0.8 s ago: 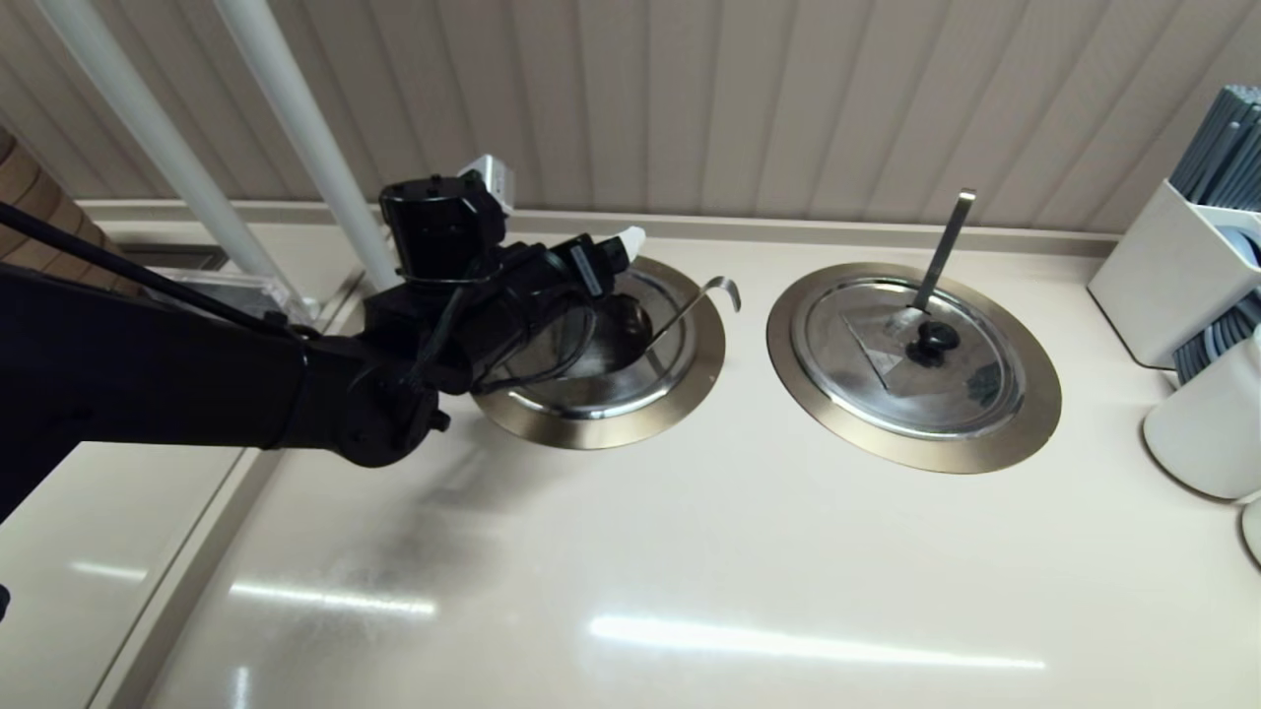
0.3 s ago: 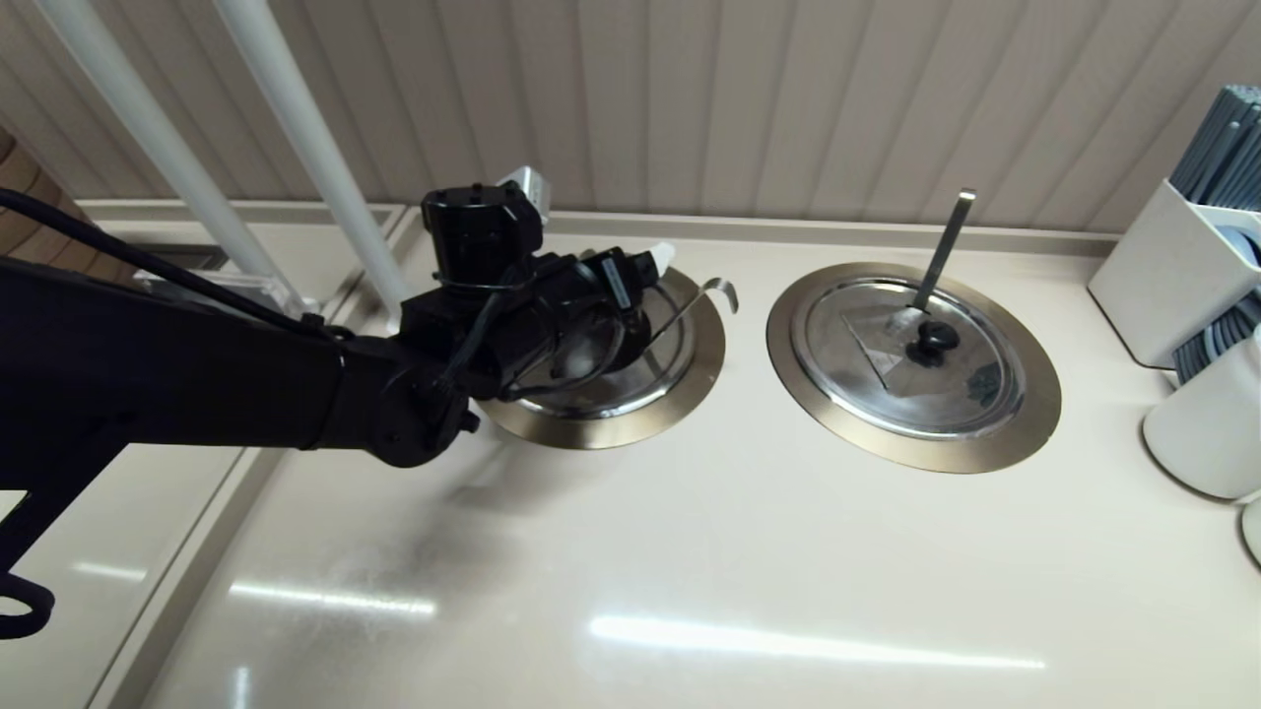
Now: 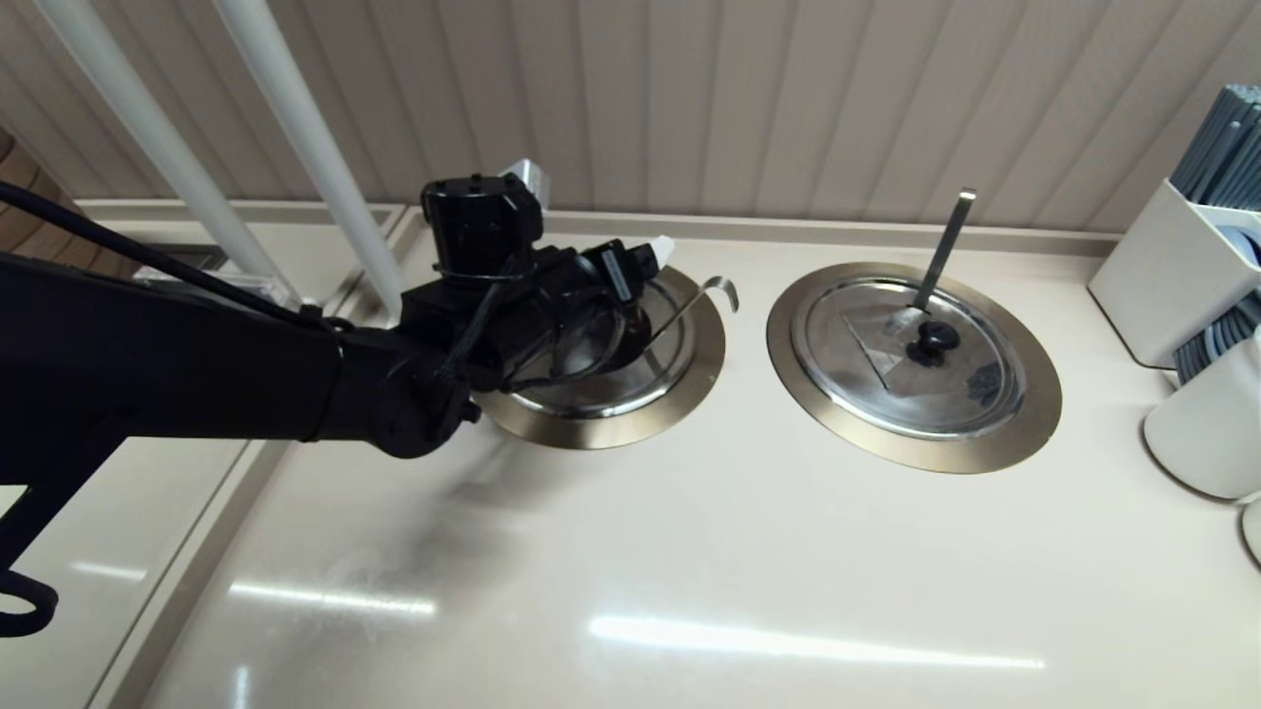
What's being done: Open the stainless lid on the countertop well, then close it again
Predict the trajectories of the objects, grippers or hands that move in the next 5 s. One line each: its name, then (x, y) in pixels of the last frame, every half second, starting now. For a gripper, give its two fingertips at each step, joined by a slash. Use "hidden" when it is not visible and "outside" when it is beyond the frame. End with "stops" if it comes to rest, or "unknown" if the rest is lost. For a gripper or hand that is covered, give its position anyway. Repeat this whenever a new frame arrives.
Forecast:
steel ladle with hooked handle: (688, 309) (692, 303) (692, 303) (692, 303) (692, 303) (692, 296) (692, 287) (688, 273) (684, 267) (675, 255) (656, 236)
robot's left gripper: (578, 270)/(662, 238) (589, 254)/(674, 219) (579, 302)/(666, 279) (565, 323)/(652, 326) (586, 318)/(670, 332) (605, 291)/(688, 306) (623, 271)/(703, 287) (624, 262)/(701, 276) (619, 262)/(695, 276) (597, 259)/(671, 272) (576, 255)/(650, 266)

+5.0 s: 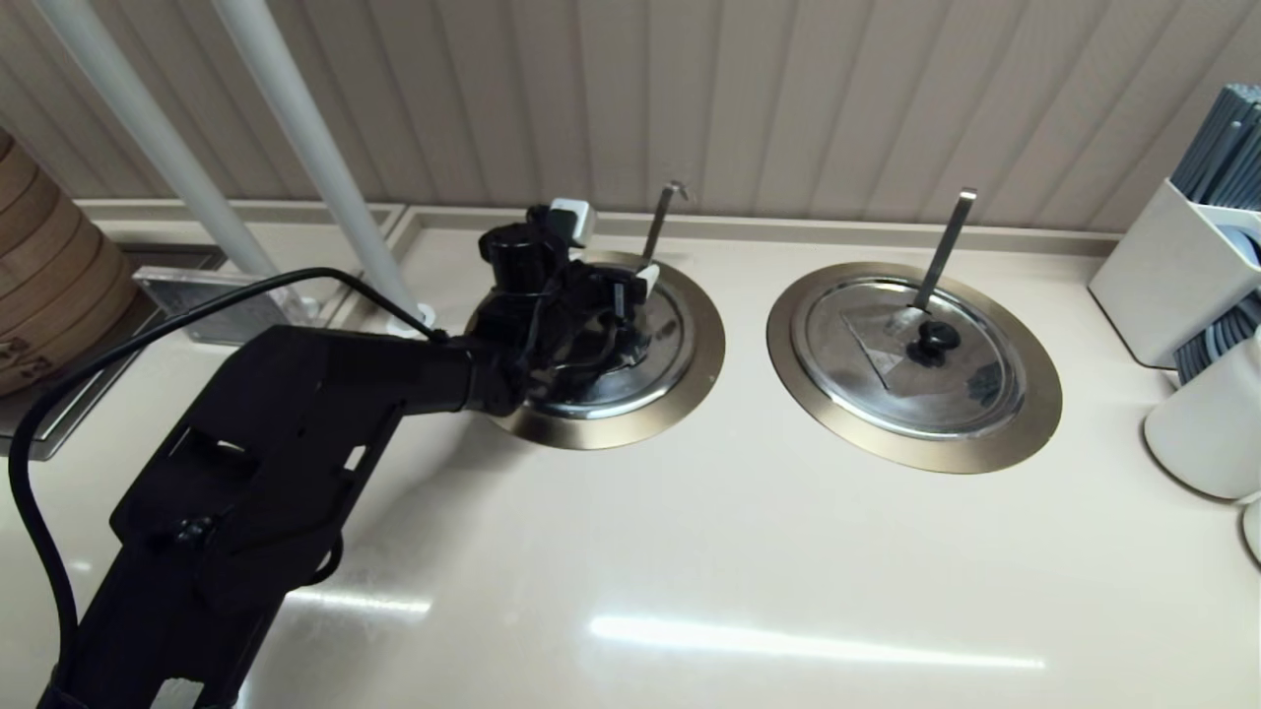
robot's left gripper: (576, 255)/(650, 266) (569, 250)/(643, 260) (573, 259)/(648, 265) (521, 275)/(605, 282) (448, 280)/(516, 284) (369, 357)/(373, 358) (121, 474)/(127, 474) outside outside outside outside

